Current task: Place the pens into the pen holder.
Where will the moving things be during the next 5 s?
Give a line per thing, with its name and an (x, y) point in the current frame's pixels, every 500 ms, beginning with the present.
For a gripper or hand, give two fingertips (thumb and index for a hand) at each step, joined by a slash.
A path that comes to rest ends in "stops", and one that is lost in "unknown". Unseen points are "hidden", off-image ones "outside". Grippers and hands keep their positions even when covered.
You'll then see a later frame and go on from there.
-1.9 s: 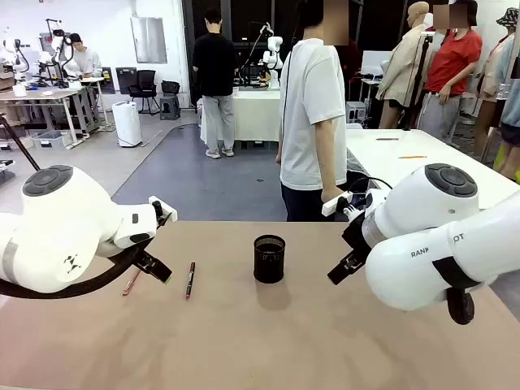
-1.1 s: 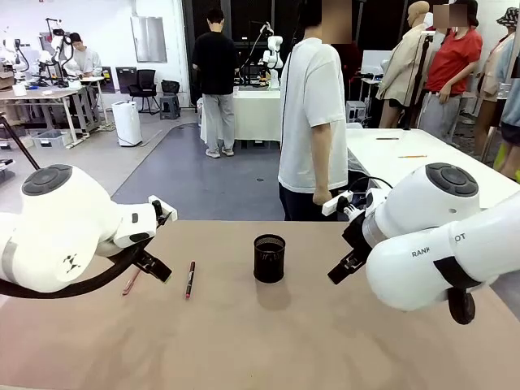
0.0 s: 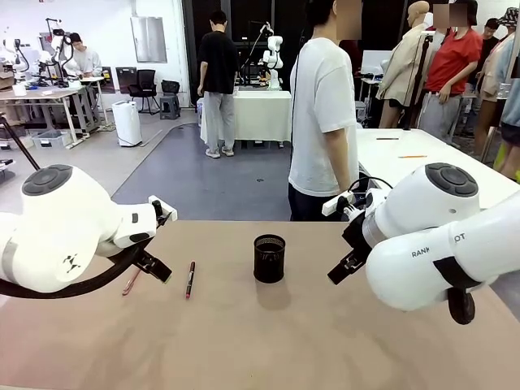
robot's left gripper: (166, 280)/(141, 263) (182, 276)/(159, 262) (164, 254)/(144, 242) (169, 256)/(149, 243) (171, 252)/(155, 238) (151, 228)/(144, 213) (116, 215)/(117, 198) (108, 198)/(109, 179) (108, 181)/(106, 163) stops
robot's right gripper: (357, 262)/(331, 281) (376, 264)/(350, 288) (381, 268)/(352, 294) (381, 267)/(353, 292) (366, 260)/(336, 279) (357, 216)/(332, 227) (403, 185)/(386, 191) (425, 165)/(410, 172) (441, 165)/(426, 172) stops

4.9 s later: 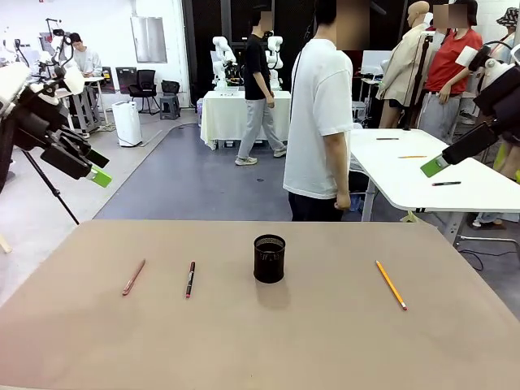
yellow pencil: (412, 157) (412, 157) (412, 157) (412, 157) (412, 157) (412, 157) (401, 151) (386, 143) (378, 138) hidden hidden
dark red pen: (388, 139) (390, 133) (393, 126) (394, 123) (388, 134) (382, 146) (380, 144) (380, 140) (375, 137) (363, 137) (352, 136)
hand on the left: (350, 205)/(345, 210) (344, 204)/(340, 209) (339, 203)/(334, 208) (338, 198)/(334, 203) (359, 175)/(356, 180) (379, 152)/(378, 158) (384, 144)/(384, 149) (385, 140)/(386, 144) (395, 145)/(397, 149) (417, 165)/(421, 166) (440, 184)/(445, 184)
hand on the right: outside outside outside (396, 120)/(396, 125) (391, 130)/(392, 134) (386, 139)/(388, 144) (383, 139)/(385, 143) (380, 135)/(383, 139) (374, 133)/(376, 138) (363, 134)/(364, 139) (353, 134)/(353, 140)
robot's left gripper: (108, 182)/(107, 163) (108, 182)/(107, 163) (133, 198)/(116, 185) (185, 220)/(153, 214) (199, 226)/(166, 221) (199, 231)/(165, 227) (209, 261)/(176, 258) (200, 270)/(168, 264) (205, 268)/(174, 265) (204, 271)/(173, 267) (205, 273)/(181, 272)

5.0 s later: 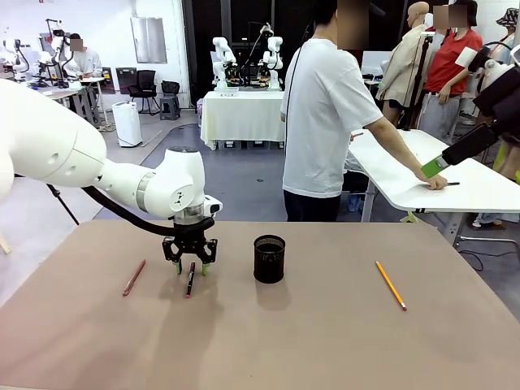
black marker with pink end: (190, 280) (191, 280) (197, 275) (212, 241) (228, 210) (241, 184) (240, 180) (196, 165) (167, 155) (162, 153) (162, 154)
yellow pencil: hidden hidden (360, 134) hidden hidden (308, 165) (288, 176) (259, 202) (259, 238) (262, 250) (262, 251)
dark red pen: (352, 136) (359, 135) (361, 132) (357, 132) (338, 149) (325, 166) (340, 175) (339, 175) (323, 179) (300, 173) (275, 175)
black pen: (446, 184) (396, 138) (363, 127) (360, 128) (340, 146) (326, 163) (340, 173) (340, 173) (323, 176) (303, 174) (301, 177)
hand on the left: (440, 184)/(445, 184) (395, 142)/(396, 149) (369, 132)/(370, 136) (364, 133)/(366, 138) (338, 148)/(341, 153) (311, 161)/(313, 166) (281, 165)/(283, 170) (253, 180)/(251, 188) (254, 219)/(250, 227) (288, 179)/(288, 188) (273, 164)/(270, 171)
hand on the right: (353, 134)/(353, 140) (360, 131)/(359, 136) (361, 128)/(364, 133) (354, 130)/(358, 135) (336, 147)/(336, 153) (324, 163)/(320, 170) (336, 175)/(332, 182) (336, 175)/(331, 184) (320, 177)/(314, 188) (299, 170)/(296, 181) (296, 172)/(295, 185)
robot's left gripper: (205, 273)/(181, 272) (200, 273)/(191, 272) (202, 269)/(198, 269) (223, 230)/(220, 230) (245, 183)/(243, 183) (246, 171)/(245, 172) (244, 165)/(242, 166) (199, 148)/(198, 149) (167, 140)/(167, 140) stops

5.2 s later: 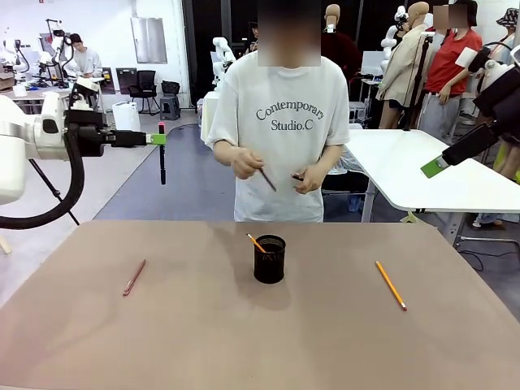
black marker with pink end: (162, 154) (162, 154) (162, 154) (162, 154) (162, 154) (162, 154) (162, 154) (162, 154) (195, 163) (249, 179) (262, 187)
dark red pen: (265, 177) (263, 238) (263, 250) stops
black pen: (301, 179) (306, 182) (296, 182) (282, 205) (268, 245) (266, 252) stops
hand on the left: (262, 163)/(257, 169) (255, 212)/(266, 209) (278, 193)/(282, 195) (277, 190)/(282, 195) (255, 210)/(268, 212) (251, 213)/(253, 218) (243, 206)/(240, 213) outside outside outside outside
hand on the right: (297, 174)/(296, 188) (303, 179)/(300, 187) (297, 178)/(294, 186) (306, 191)/(307, 198) (325, 214)/(333, 219) (331, 220)/(337, 225) (333, 220)/(337, 226) outside outside outside outside
robot's left gripper: (165, 140)/(165, 140) (165, 140)/(165, 140) (165, 140)/(165, 140) (165, 140)/(165, 140) (165, 140)/(165, 140) (165, 140)/(165, 140) (165, 140)/(165, 140) (165, 140)/(165, 140) (197, 142)/(196, 141) (253, 167)/(253, 166) (265, 177)/(265, 175)

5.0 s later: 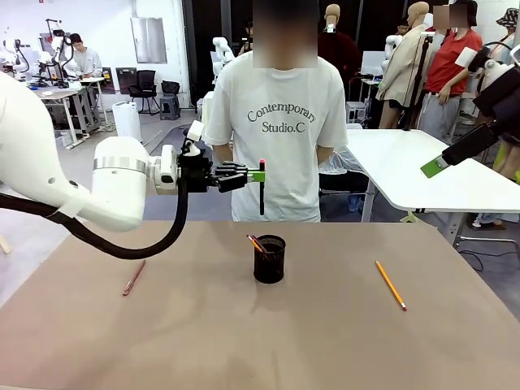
black marker with pink end: (262, 187) (261, 186) (275, 206) (281, 219) (280, 223) (269, 260) stops
robot's left gripper: (265, 177)/(265, 175) (265, 176)/(265, 174) (280, 199)/(280, 196) (285, 209)/(285, 206) (284, 214)/(284, 212) (281, 218)/(280, 206) (276, 222)/(276, 201) (276, 223)/(277, 202) (256, 215)/(256, 195) (224, 202)/(220, 184) (189, 218)/(183, 203)

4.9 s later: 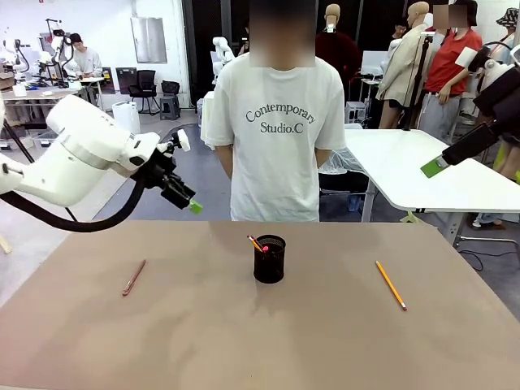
robot's left gripper: (195, 214)/(190, 199) (187, 219)/(181, 205) (188, 219)/(181, 205) (144, 228)/(131, 210) (162, 233)/(132, 229) (163, 236)/(135, 233) (164, 237)/(135, 234) (161, 251)/(132, 247) (156, 264)/(128, 259) (152, 270)/(124, 265) (152, 273)/(124, 268)

